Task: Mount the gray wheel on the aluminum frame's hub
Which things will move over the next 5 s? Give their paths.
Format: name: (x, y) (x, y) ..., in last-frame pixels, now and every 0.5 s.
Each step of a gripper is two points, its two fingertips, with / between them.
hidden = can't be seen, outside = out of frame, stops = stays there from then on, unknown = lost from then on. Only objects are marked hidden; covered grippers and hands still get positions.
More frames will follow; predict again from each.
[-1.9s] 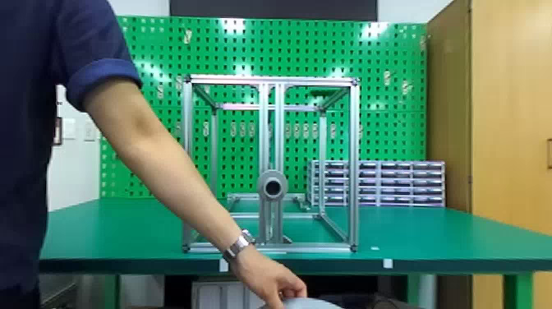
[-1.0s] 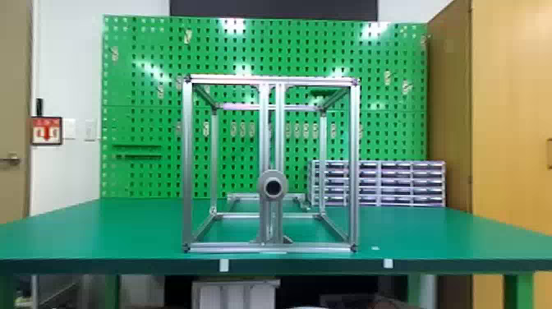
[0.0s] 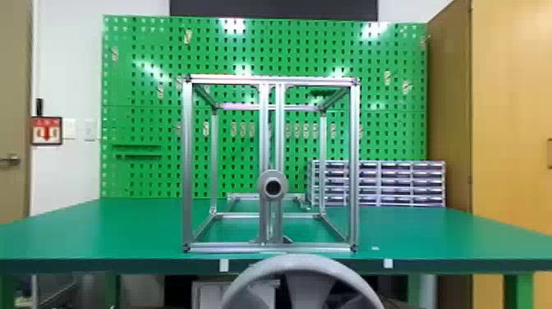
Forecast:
gray five-spoke wheel: (302, 307) (291, 306) (280, 304) (272, 307) (270, 307) (269, 307) (270, 297) (280, 267) (287, 248) (291, 232) (287, 222)
robot's left gripper: (125, 305)/outside (145, 304)/outside (170, 306)/outside (183, 292)/(214, 298) (186, 296)/(203, 299) (189, 295)/(199, 296) (189, 277)/(199, 279) (196, 237)/(206, 239) (197, 207)/(207, 209) (211, 195)/(220, 197) (200, 194)/(210, 196)
robot's right gripper: outside outside outside outside outside outside outside (342, 298)/(347, 300) (336, 277)/(341, 279) (335, 269)/(340, 272) (345, 265)/(352, 268)

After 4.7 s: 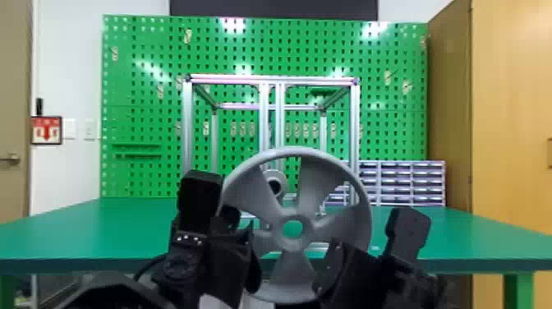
gray five-spoke wheel: (293, 225) (283, 220) (274, 214) (271, 209) (269, 203) (264, 190) (261, 189) (264, 189) (267, 187) (271, 186) (271, 185)
robot's left gripper: (212, 192)/(221, 194) (196, 196)/(206, 198) (185, 187)/(195, 189) (180, 190)/(190, 190) (180, 186)/(189, 187) (181, 173)/(190, 174) (179, 180)/(187, 180) (186, 182)/(194, 183) (192, 178)/(200, 178) (196, 173)/(204, 174) (196, 171)/(204, 172)
robot's right gripper: (340, 268)/(346, 270) (333, 267)/(342, 269) (326, 253)/(335, 254) (339, 240)/(348, 241) (337, 228)/(345, 229) (338, 214)/(346, 215) (326, 214)/(333, 215) (332, 211)/(339, 212) (332, 212)/(339, 212) (332, 212)/(339, 213) (325, 213)/(332, 214)

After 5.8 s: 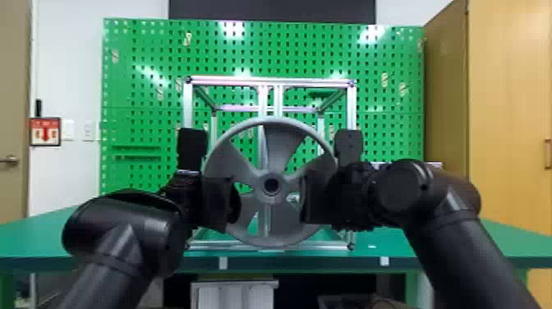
robot's left gripper: (189, 172)/(197, 173) (190, 173)/(199, 175) (189, 176)/(198, 178) (188, 177)/(198, 179) (186, 178)/(203, 180) (182, 176)/(210, 180) (178, 176)/(222, 182) (183, 174)/(228, 182) (187, 176)/(232, 183) (190, 174)/(237, 182) (179, 177)/(228, 185)
robot's right gripper: (335, 212)/(342, 212) (328, 213)/(336, 213) (328, 219)/(335, 219) (331, 221)/(339, 221) (329, 224)/(337, 224) (323, 222)/(342, 223) (327, 219)/(367, 223) (324, 217)/(372, 223) (324, 215)/(372, 221) (323, 213)/(372, 221) (316, 210)/(367, 220)

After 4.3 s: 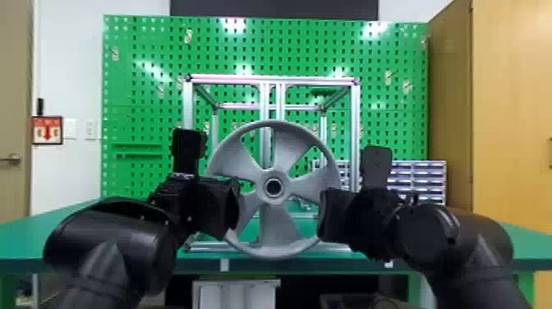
robot's left gripper: (190, 174)/(236, 181) (185, 178)/(232, 185) (166, 197)/(218, 205) (148, 259)/(201, 270) outside outside outside outside outside outside outside
robot's right gripper: (325, 212)/(373, 220) (319, 210)/(369, 220) (311, 225)/(365, 237) (333, 278)/(391, 290) outside outside outside outside outside stops

